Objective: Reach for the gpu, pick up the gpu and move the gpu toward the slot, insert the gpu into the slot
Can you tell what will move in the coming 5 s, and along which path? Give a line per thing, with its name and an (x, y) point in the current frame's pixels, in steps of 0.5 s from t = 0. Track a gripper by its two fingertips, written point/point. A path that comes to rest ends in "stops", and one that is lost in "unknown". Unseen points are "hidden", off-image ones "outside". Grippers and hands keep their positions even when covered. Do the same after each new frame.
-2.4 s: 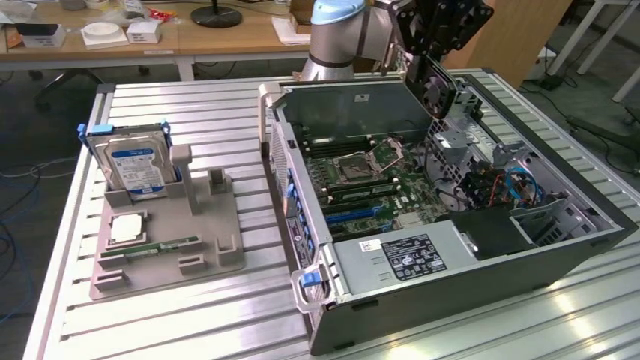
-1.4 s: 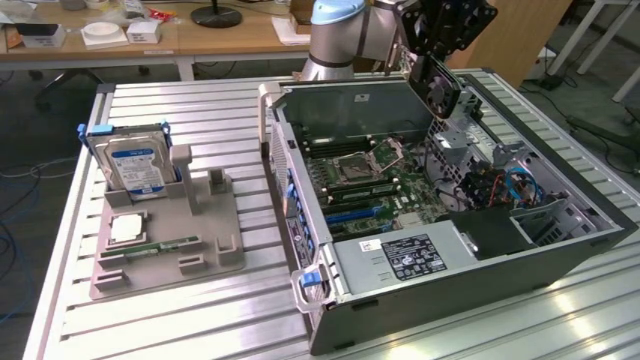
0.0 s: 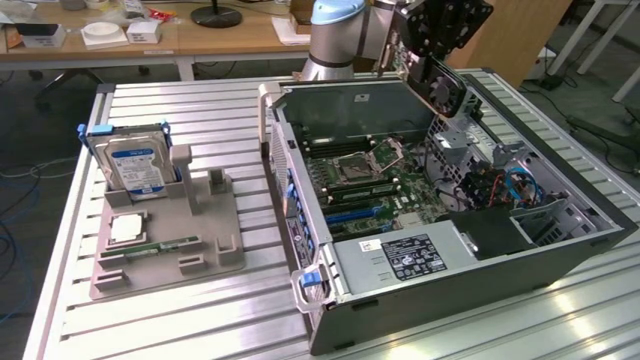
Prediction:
graphics card: (428, 77) (427, 76) (426, 75) (425, 74) (423, 73) (421, 72) (420, 72) stops

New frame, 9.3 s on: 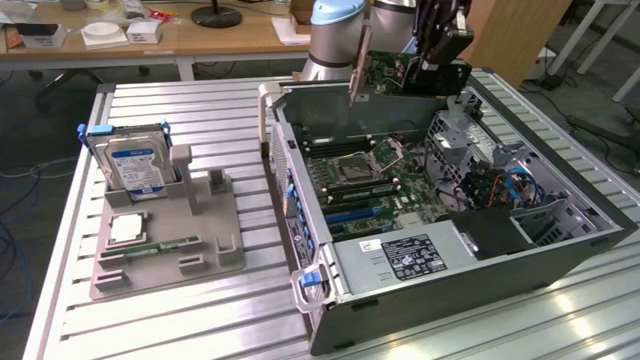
graphics card: (409, 75) (409, 76) (409, 78) (409, 79) (408, 81) (407, 83) (406, 85) (405, 87) (404, 90) (402, 95) (399, 100)
gripper: (415, 78)/(418, 85) (415, 78)/(419, 86) (415, 80)/(419, 87) (414, 81)/(419, 89) (413, 84)/(418, 91) (413, 85)/(418, 92) (413, 85)/(417, 92) (411, 88)/(415, 96) (409, 93)/(413, 101) (407, 98)/(411, 105) (404, 101)/(408, 109)

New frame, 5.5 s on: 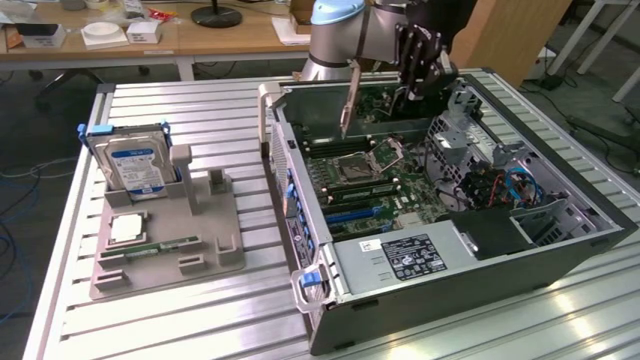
graphics card: (396, 104) (394, 107) (393, 110) (392, 112) (389, 116) (387, 120) (384, 125) (383, 128) (382, 131) (381, 133) (380, 135)
gripper: (400, 105)/(405, 112) (398, 108)/(403, 115) (397, 110)/(401, 118) (396, 112)/(400, 120) (395, 115)/(399, 123) (391, 119)/(396, 127) (389, 123)/(393, 131) (387, 127)/(391, 135) (386, 129)/(390, 137) (386, 132)/(390, 140) (386, 135)/(389, 143)

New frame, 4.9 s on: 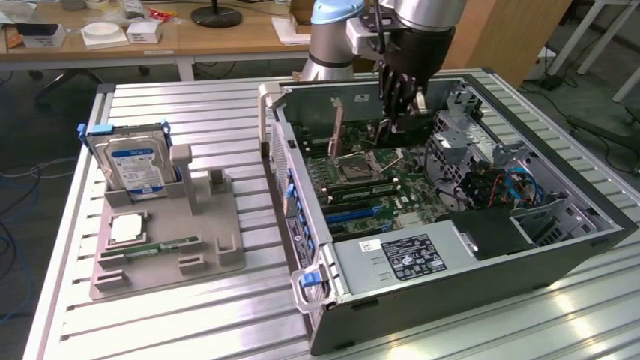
graphics card: (380, 135) (379, 137) (378, 138) (376, 141) (374, 145) (373, 150) (372, 152) (372, 154) (372, 156) stops
gripper: (386, 134)/(389, 142) (384, 136)/(388, 144) (383, 137)/(387, 145) (380, 140)/(384, 148) (380, 145)/(383, 153) (378, 149)/(381, 157) (377, 151)/(380, 159) (377, 154)/(380, 162) (377, 156)/(380, 164) stops

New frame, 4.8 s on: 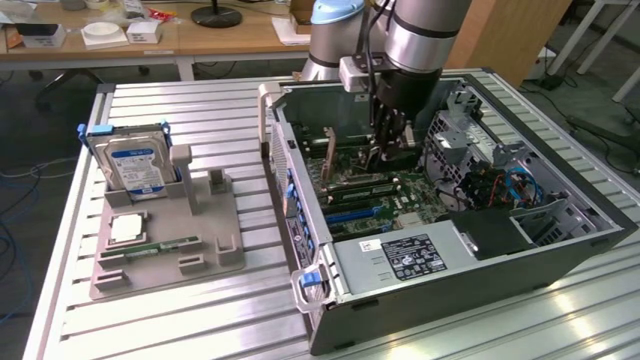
graphics card: (371, 160) (370, 162) (370, 164) (370, 165) (370, 168) (369, 173) (368, 177) (369, 180) (368, 183) (366, 185) (364, 188)
gripper: (376, 160)/(380, 168) (376, 162)/(379, 170) (375, 162)/(378, 170) (375, 163)/(378, 171) (375, 166)/(378, 175) (375, 171)/(378, 179) (374, 173)/(377, 182) (374, 178)/(378, 186) (373, 181)/(376, 190) (371, 184)/(374, 192) (369, 187)/(372, 196)

